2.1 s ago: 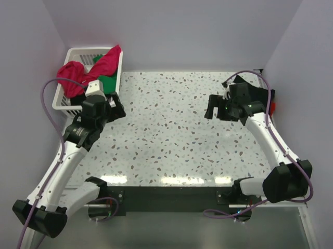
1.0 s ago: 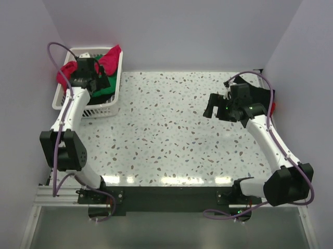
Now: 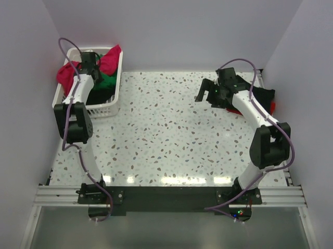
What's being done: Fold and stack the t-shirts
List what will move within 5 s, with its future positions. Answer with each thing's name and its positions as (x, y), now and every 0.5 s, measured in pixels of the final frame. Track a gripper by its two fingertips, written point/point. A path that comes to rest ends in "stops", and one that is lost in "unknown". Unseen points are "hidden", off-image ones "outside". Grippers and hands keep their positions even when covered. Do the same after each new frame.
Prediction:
green t-shirt: (104, 77) (102, 63) (114, 54) (128, 66) (153, 94) (174, 117) (174, 117) (174, 116) (173, 115) (173, 113) (176, 113)
robot's left gripper: (97, 81)/(97, 81) (83, 45)/(83, 45) (107, 29)/(107, 29) (114, 8)/(114, 8) (176, 80)/(186, 82) (147, 112)/(161, 113) (136, 136)/(144, 136) (134, 132)/(143, 132) (138, 122)/(138, 122) (132, 106)/(140, 106) (131, 122)/(136, 121)
robot's right gripper: (196, 101)/(211, 106) (195, 96)/(210, 101) (197, 101)/(212, 106) (199, 106)/(215, 110) (207, 119)/(223, 123) (206, 127)/(222, 130) (200, 119)/(215, 122) (200, 112)/(215, 116) (207, 115)/(211, 116) (211, 129)/(217, 130) (206, 126)/(218, 128)

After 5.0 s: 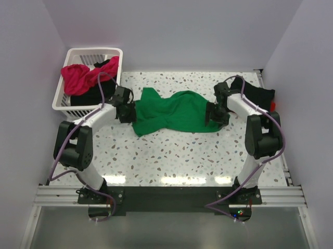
robot's left gripper: (131, 122)/(136, 121) (133, 127)/(138, 126) (133, 127)/(137, 127) (132, 124)/(132, 124) (129, 118)/(129, 118) (125, 117)/(125, 117) (116, 107)/(116, 107) (117, 112)/(117, 112) stops
robot's right gripper: (206, 126)/(218, 128) (205, 125)/(218, 128) (206, 127)/(219, 129) (219, 126)/(232, 131) (220, 127)/(231, 132) (220, 123)/(222, 123) (231, 110)/(236, 113) (221, 132)/(228, 136) (215, 132)/(221, 135) (219, 128)/(219, 128) (224, 126)/(232, 131)

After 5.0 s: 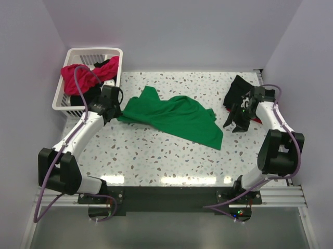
green t-shirt: (174, 116) (174, 116) (174, 116) (174, 116) (173, 115) (168, 100) (173, 79) (173, 95) (186, 97) (183, 93) (180, 88)
robot's left gripper: (115, 113)/(115, 113) (118, 114)/(118, 114) (119, 115)/(119, 115) (119, 114)/(119, 114) (120, 113)/(120, 113) (120, 68)/(120, 68) (91, 34)/(91, 34) (96, 8)/(96, 8) (131, 28)/(131, 28) (106, 5)/(106, 5) outside
robot's right gripper: (224, 127)/(232, 131) (216, 145)/(223, 148) (217, 146)/(222, 149) (217, 148)/(219, 149) (215, 143)/(215, 143) (227, 90)/(227, 90) (261, 56)/(261, 56) (272, 48)/(272, 48) (255, 55)/(255, 55) (284, 47)/(284, 47) (309, 43)/(309, 43)

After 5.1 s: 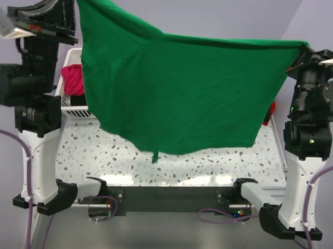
green t-shirt: (180, 87) (186, 127) (190, 151) (191, 151) (188, 146) (182, 135) (179, 127) stops
robot's left gripper: outside (148, 63)/(158, 64) (156, 88)/(167, 88) (151, 123)/(162, 122) (152, 115)/(163, 114) (150, 99)/(162, 98) (151, 93)/(162, 93) (150, 89)/(162, 90) (147, 114)/(158, 116) (121, 159)/(129, 155) (116, 167)/(123, 163)
robot's right gripper: (306, 44)/(306, 44) (249, 90)/(257, 93) (236, 90)/(253, 96) (211, 114)/(226, 120) (204, 119)/(218, 125) (200, 113)/(214, 119) (198, 106)/(212, 112) (197, 104)/(211, 110) (200, 104)/(214, 110) (200, 113)/(213, 118) (200, 117)/(214, 122)

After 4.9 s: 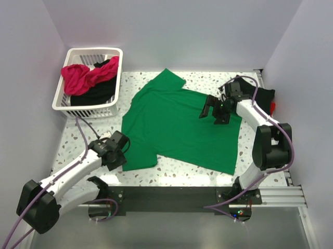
green t-shirt: (179, 126) (179, 126) (179, 126) (179, 125) (180, 124) (181, 122) (183, 119) stops
robot's left gripper: (116, 167)/(123, 163) (119, 167)/(125, 164) (122, 168)/(125, 166) (126, 165)/(126, 165) (129, 152)/(129, 152) (132, 140)/(132, 140) (134, 129)/(134, 129) stops
robot's right gripper: (200, 117)/(214, 123) (200, 117)/(214, 122) (200, 118)/(214, 123) (201, 126)/(215, 131) (205, 141)/(220, 146) (204, 136)/(218, 142) (214, 132)/(230, 138) (229, 155)/(236, 158) (225, 161)/(232, 164) (225, 163)/(230, 165) (225, 164)/(229, 166)

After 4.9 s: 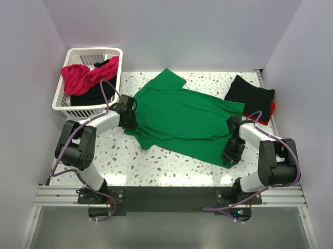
green t-shirt: (183, 119) (182, 119) (181, 121) (181, 123) (181, 125) (182, 124) (182, 120) (183, 117) (184, 116) stops
robot's left gripper: (135, 127)/(135, 127) (133, 127)/(133, 127) (128, 135)/(128, 135) (122, 145)/(122, 145) (121, 150)/(121, 150) (132, 127)/(132, 127) (140, 108)/(140, 108) (143, 96)/(143, 96) (145, 95)/(145, 95) (148, 89)/(148, 89) (150, 91)/(150, 91)
robot's right gripper: (224, 164)/(230, 166) (225, 165)/(226, 165) (225, 170)/(225, 170) (225, 172)/(225, 172) (224, 174)/(225, 174) (221, 171)/(221, 171) (220, 161)/(221, 161) (221, 153)/(221, 153) (228, 147)/(228, 147) (232, 144)/(232, 144) (233, 142)/(234, 142)

